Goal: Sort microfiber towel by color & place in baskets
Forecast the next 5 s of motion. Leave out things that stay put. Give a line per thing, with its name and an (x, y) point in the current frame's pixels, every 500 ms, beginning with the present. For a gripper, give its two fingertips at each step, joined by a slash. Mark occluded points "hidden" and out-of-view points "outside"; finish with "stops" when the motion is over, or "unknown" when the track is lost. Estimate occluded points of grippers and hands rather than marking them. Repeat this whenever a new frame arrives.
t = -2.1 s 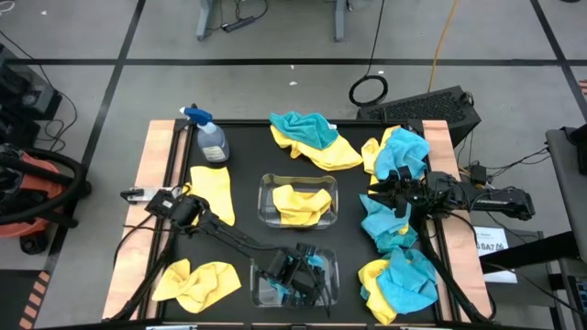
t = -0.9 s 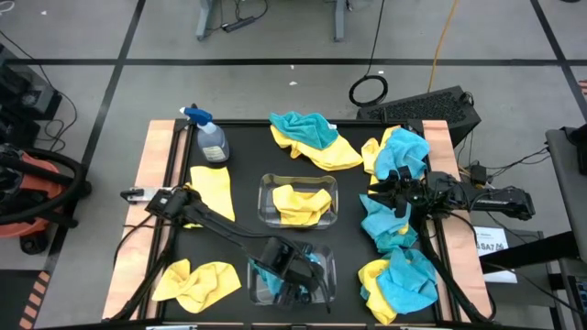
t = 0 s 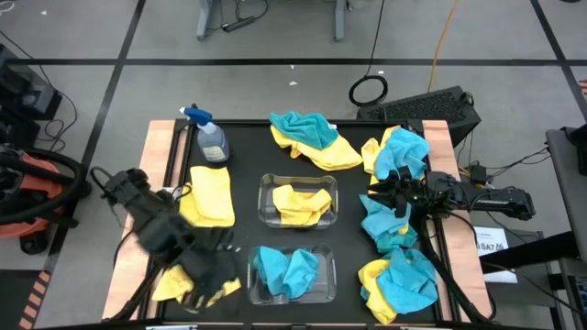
yellow microfiber towel: (197, 284) (197, 284) (197, 284) (202, 282) (215, 273) (236, 243) (269, 200) (299, 185) (301, 199) (297, 205) (297, 205)
robot's left gripper: (228, 270)/(222, 289) (212, 285)/(207, 303) (202, 287)/(200, 303) (199, 285)/(200, 298) (216, 287)/(216, 287) (227, 241)/(227, 241) (266, 197)/(266, 197) (295, 174)/(295, 174) (306, 195)/(306, 195) (296, 209)/(296, 209) (294, 210)/(295, 215)

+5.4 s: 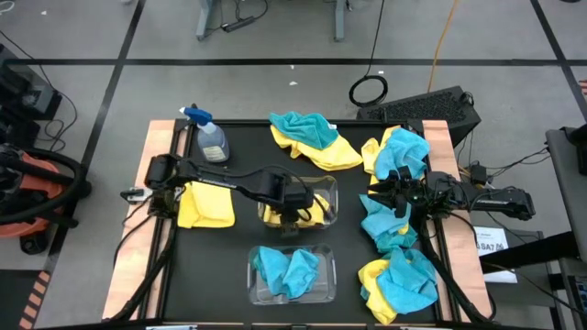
robot's left gripper: (294, 210)/(295, 217) (296, 211)/(297, 220) (291, 239)/(290, 249) (277, 267)/(276, 278) (271, 270)/(268, 282) (279, 246)/(280, 257) (249, 201)/(252, 211) (216, 199)/(218, 208) (205, 200)/(210, 215) (207, 209)/(213, 221) (215, 216)/(216, 219)
robot's right gripper: (367, 196)/(366, 188) (367, 196)/(366, 189) (367, 196)/(366, 189) (368, 189)/(367, 183) (391, 166)/(382, 164) (405, 163)/(392, 157) (374, 186)/(360, 176) (366, 194)/(354, 184) (369, 205)/(356, 195) (370, 212)/(357, 202) (368, 213)/(355, 203)

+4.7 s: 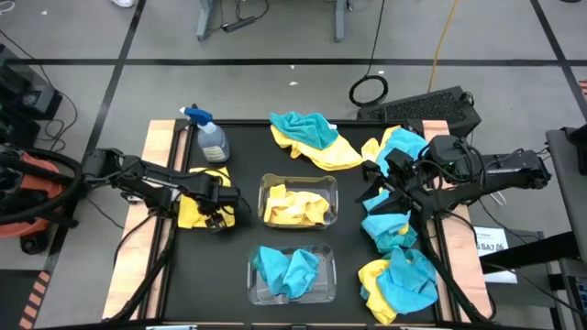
yellow microfiber towel: (207, 198) (210, 201) (221, 198) (242, 197) (265, 196) (282, 203) (289, 204) stops
robot's left gripper: (209, 211)/(215, 222) (217, 216)/(217, 217) (224, 204)/(224, 204) (238, 180)/(238, 180) (258, 187)/(258, 188) (278, 200)/(278, 200) (288, 197)/(288, 198) (291, 204)/(292, 205) (291, 206)/(292, 209) (298, 204)/(301, 214) (313, 207)/(315, 218)
robot's right gripper: (370, 212)/(356, 202) (368, 214)/(356, 203) (368, 214)/(355, 204) (356, 214)/(345, 204) (351, 217)/(341, 206) (352, 220)/(342, 209) (354, 231)/(345, 220) (354, 237)/(347, 226) (369, 255)/(364, 243) (393, 279)/(390, 267) (409, 306)/(406, 292)

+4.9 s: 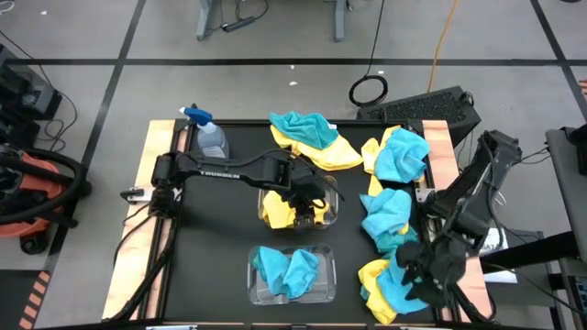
teal microfiber towel: (407, 280) (407, 280) (407, 279) (404, 275) (397, 265) (386, 257) (366, 251) (347, 245) (324, 256) (311, 265) (305, 269)
robot's left gripper: (312, 206)/(314, 217) (314, 212)/(315, 223) (314, 217)/(314, 229) (313, 222)/(313, 234) (313, 219)/(313, 231) (311, 218)/(311, 231) (303, 216)/(302, 230) (282, 208)/(280, 223) (269, 187)/(269, 203) stops
robot's right gripper: (408, 301)/(404, 287) (413, 310)/(412, 294) (400, 295)/(401, 282) (404, 295)/(404, 294) (405, 284)/(405, 284) (395, 256)/(395, 256) (379, 244)/(379, 244) (358, 254)/(358, 254) (337, 265)/(337, 265) (316, 270)/(316, 270) (312, 276)/(312, 276)

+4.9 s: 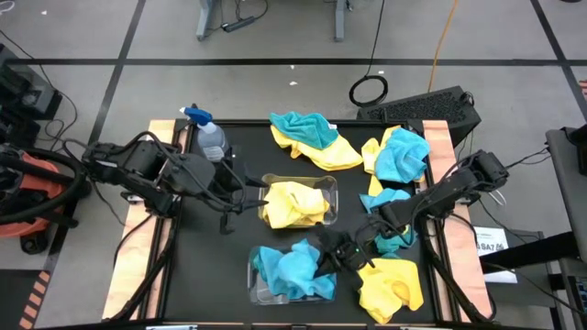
robot's left gripper: (270, 186)/(270, 202) (270, 187)/(270, 203) (271, 190)/(272, 206) (272, 193)/(272, 208) (271, 193)/(272, 208) (272, 193)/(272, 208) (281, 206)/(281, 221) (289, 215)/(289, 230) (297, 212)/(297, 226) stops
robot's right gripper: (311, 276)/(311, 276) (310, 268)/(310, 268) (308, 274)/(308, 274) (305, 277)/(304, 274) (309, 279)/(303, 267) (321, 273)/(314, 260) (339, 256)/(334, 244) (373, 283)/(368, 270) (384, 290)/(381, 277) (379, 283)/(378, 271) (377, 274)/(377, 274)

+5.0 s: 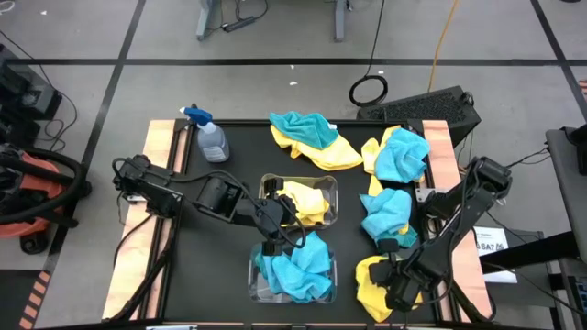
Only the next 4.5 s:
yellow microfiber towel: (386, 287) (366, 268) (345, 249) (340, 237) (335, 226) (318, 216) (301, 206) (296, 204) stops
robot's left gripper: (298, 212)/(299, 227) (304, 212)/(304, 227) (322, 208)/(322, 223) (341, 223)/(338, 251) (344, 218)/(344, 226) (315, 198)/(315, 199) (302, 193)/(302, 193) (291, 208)/(291, 209) (290, 214)/(290, 215) (291, 210)/(294, 221)
robot's right gripper: (377, 274)/(377, 274) (375, 263)/(375, 263) (359, 237)/(359, 237) (346, 220)/(346, 220) (341, 220)/(341, 220) (356, 236)/(356, 230) (367, 238)/(367, 226) (375, 244)/(375, 232) (374, 244)/(374, 232) (381, 248)/(381, 236)

